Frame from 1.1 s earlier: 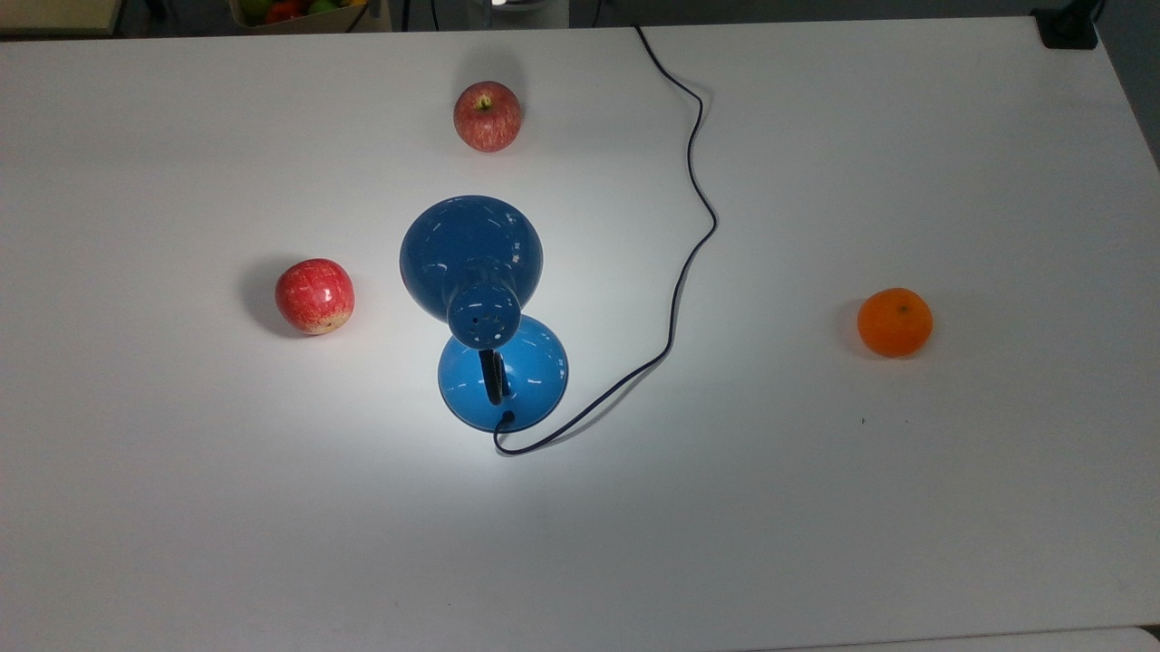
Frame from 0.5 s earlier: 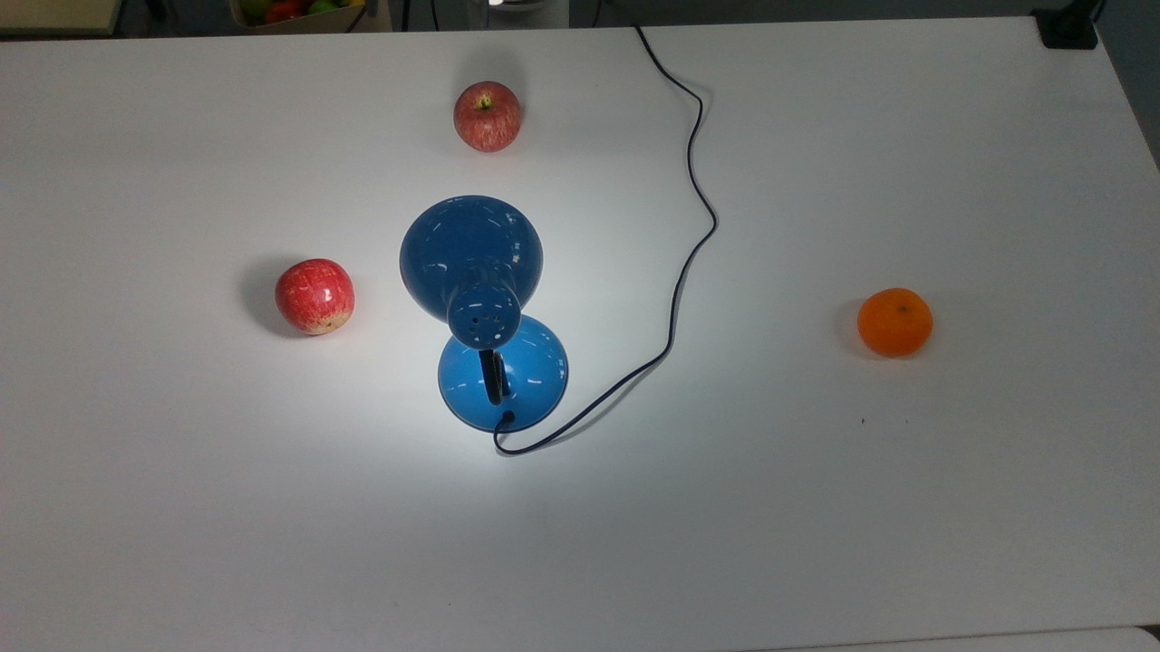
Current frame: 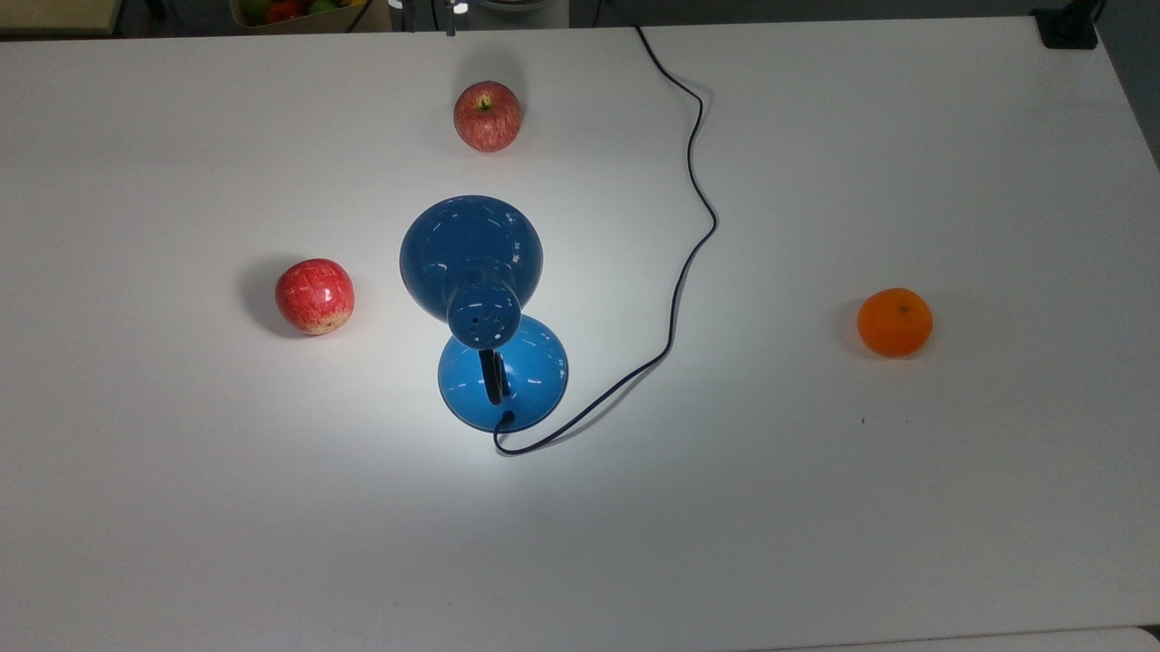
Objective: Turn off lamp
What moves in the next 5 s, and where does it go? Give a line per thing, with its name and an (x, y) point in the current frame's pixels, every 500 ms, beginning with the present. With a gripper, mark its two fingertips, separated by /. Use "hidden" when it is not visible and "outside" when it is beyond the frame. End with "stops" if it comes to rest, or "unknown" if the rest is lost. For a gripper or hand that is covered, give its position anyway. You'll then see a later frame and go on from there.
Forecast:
black two-finger gripper: (410, 33)/(451, 33) (427, 44)/(436, 44) (438, 111)/(447, 111) (457, 221)/(466, 221) (475, 289)/(484, 289) (491, 315)/(500, 315) (498, 323)/(507, 323) (497, 322)/(507, 322) (494, 300)/(503, 300) (480, 214)/(489, 214) (456, 98)/(466, 98)

